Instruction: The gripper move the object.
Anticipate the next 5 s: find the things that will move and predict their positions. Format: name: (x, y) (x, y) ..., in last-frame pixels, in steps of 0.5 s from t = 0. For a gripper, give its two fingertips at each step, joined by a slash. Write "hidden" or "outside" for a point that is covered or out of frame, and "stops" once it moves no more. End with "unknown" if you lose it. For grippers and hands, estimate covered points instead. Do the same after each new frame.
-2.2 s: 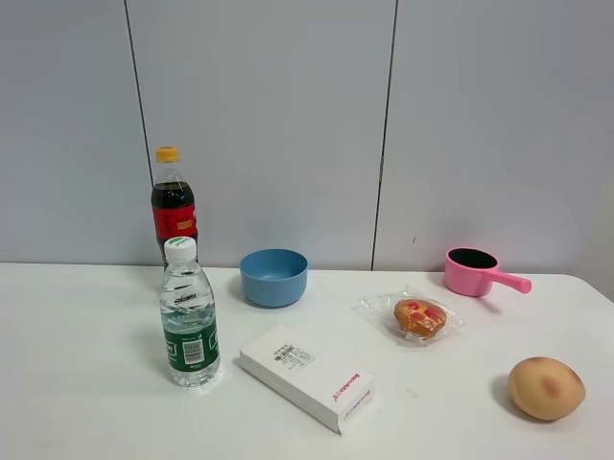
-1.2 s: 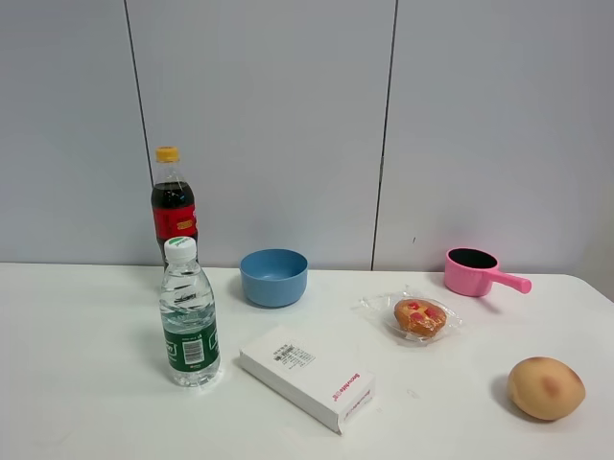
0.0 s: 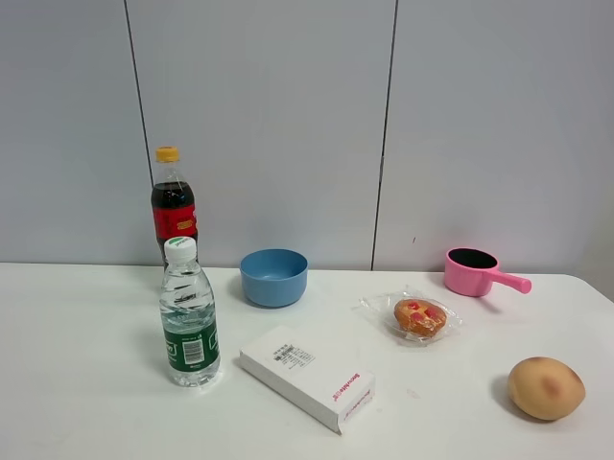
black robot gripper: outside outside outside (41, 232)/(2, 213) (104, 255)/(47, 228) (167, 277)/(92, 243) (200, 297)/(124, 265) (217, 313)/(144, 281) (233, 318)/(164, 287) (244, 322)/(177, 292) (241, 321)/(180, 297)

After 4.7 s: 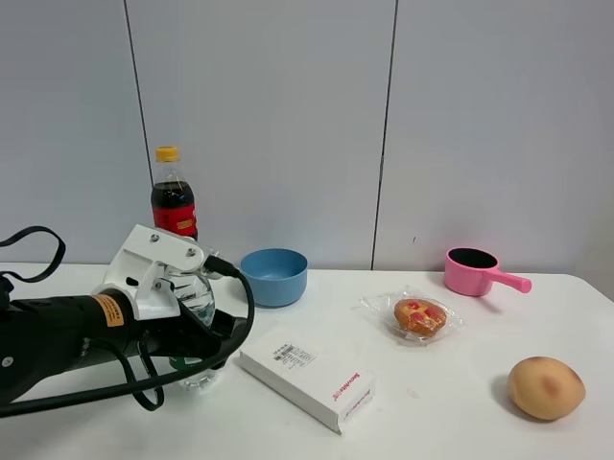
clear water bottle with green label: (190, 316) (190, 316) (188, 314) (188, 313) (184, 280) (216, 223) (274, 201) (325, 223) (342, 249) (347, 270) (349, 282)
black robot gripper: (247, 323)/(180, 294) (237, 320)/(180, 299) (229, 315)/(184, 301) (225, 313)/(186, 301) (224, 283)/(184, 270) (259, 230)/(220, 219) (318, 210)/(280, 200) (370, 232)/(331, 220) (384, 259)/(346, 247) (386, 284)/(350, 271) (386, 296)/(350, 282)

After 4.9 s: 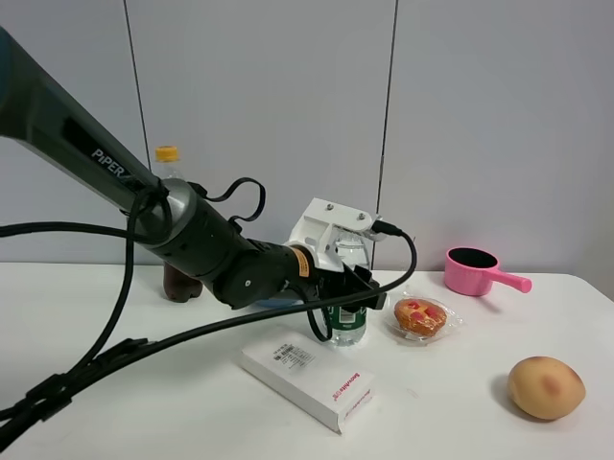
black robot gripper: (386, 298)/(351, 284) (389, 288)/(346, 276) (393, 279)/(341, 268) (402, 189)/(342, 184) (364, 85)/(283, 88) (163, 44)/(113, 37) (26, 27)/(0, 11) outside outside outside outside

